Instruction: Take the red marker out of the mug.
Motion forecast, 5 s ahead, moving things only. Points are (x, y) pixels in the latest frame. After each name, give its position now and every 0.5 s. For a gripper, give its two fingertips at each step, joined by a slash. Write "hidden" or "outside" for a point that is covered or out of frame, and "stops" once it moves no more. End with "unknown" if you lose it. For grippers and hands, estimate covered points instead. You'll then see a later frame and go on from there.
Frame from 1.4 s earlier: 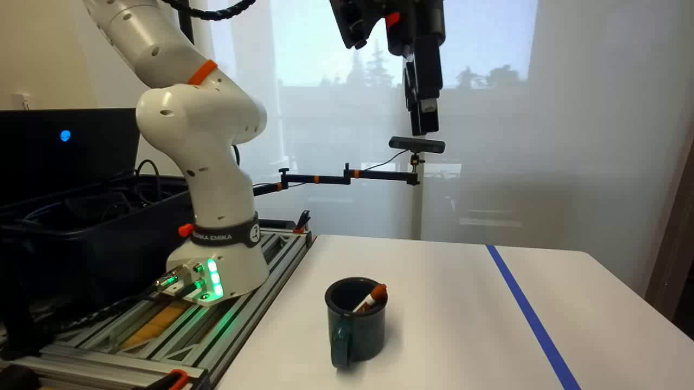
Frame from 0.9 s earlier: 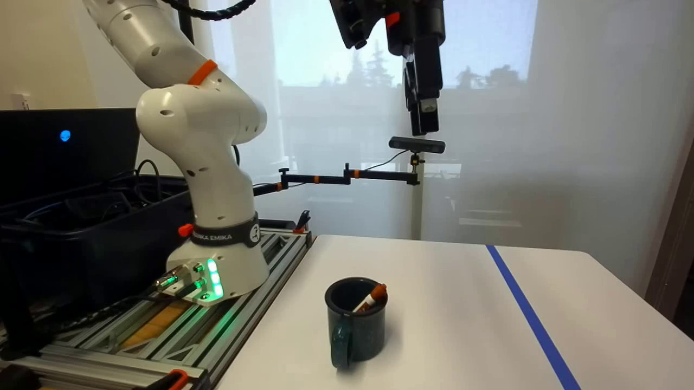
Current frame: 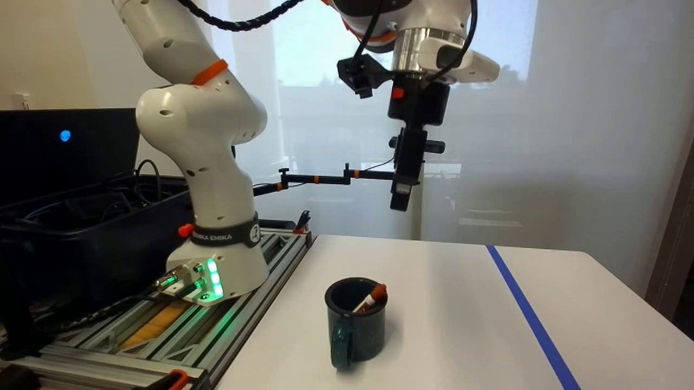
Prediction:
gripper: (398, 211)/(396, 196) (383, 246)/(382, 224) (383, 268)/(380, 240) (381, 281)/(378, 252) (393, 304)/(386, 270) (397, 309)/(388, 274) (384, 302)/(380, 269) (376, 300)/(375, 274) (375, 299)/(375, 290) (375, 297)/(375, 290) (375, 274)/(375, 267)

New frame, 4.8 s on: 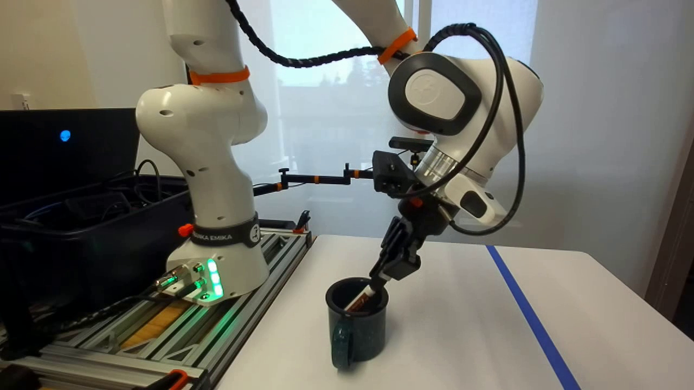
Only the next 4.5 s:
red and white marker: (362, 298) (377, 292) (392, 286) (397, 341) hidden hidden hidden hidden hidden hidden
gripper: (374, 287)/(374, 280) (382, 255)/(381, 248) (413, 263)/(411, 255) (422, 327)/(421, 317) (418, 389)/(418, 376) outside outside outside (479, 389)/(462, 334) (461, 330)/(452, 290)

